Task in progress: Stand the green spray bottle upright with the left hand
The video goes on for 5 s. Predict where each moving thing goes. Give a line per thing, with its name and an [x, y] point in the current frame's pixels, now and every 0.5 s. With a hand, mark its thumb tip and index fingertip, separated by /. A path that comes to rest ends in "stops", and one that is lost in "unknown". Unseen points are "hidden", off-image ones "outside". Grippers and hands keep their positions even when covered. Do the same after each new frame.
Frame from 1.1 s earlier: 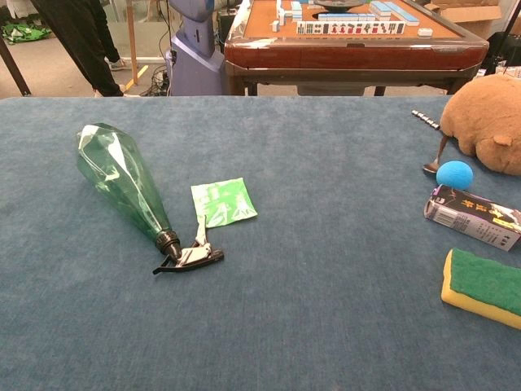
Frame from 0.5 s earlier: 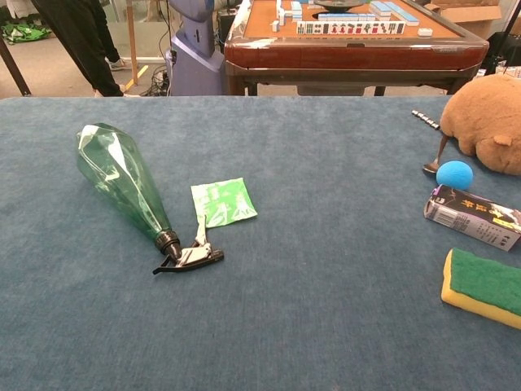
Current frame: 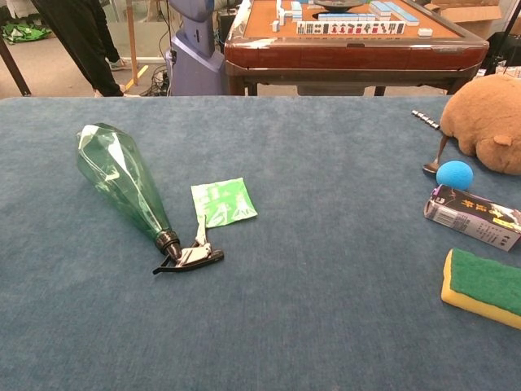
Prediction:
green spray bottle: [135, 194] [135, 194] [135, 194] [135, 194] [137, 191] [146, 167] [154, 107] [147, 104] [139, 104] [133, 105] [133, 105]
left robot hand: outside [42, 187]/[101, 132] [110, 206]/[170, 169] [125, 222]/[182, 199] [131, 223]/[177, 204] [148, 190]/[176, 165] [158, 108]/[165, 61] [143, 73]/[133, 39] [131, 82]/[119, 42] [113, 97]/[105, 35] [89, 102]/[88, 38]

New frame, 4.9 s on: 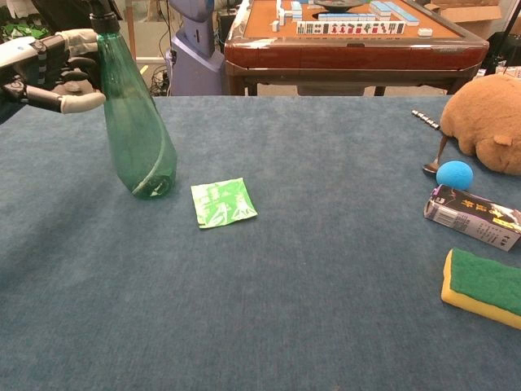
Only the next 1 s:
left robot hand: [104, 99]/[102, 36] [28, 117]/[31, 47] outside

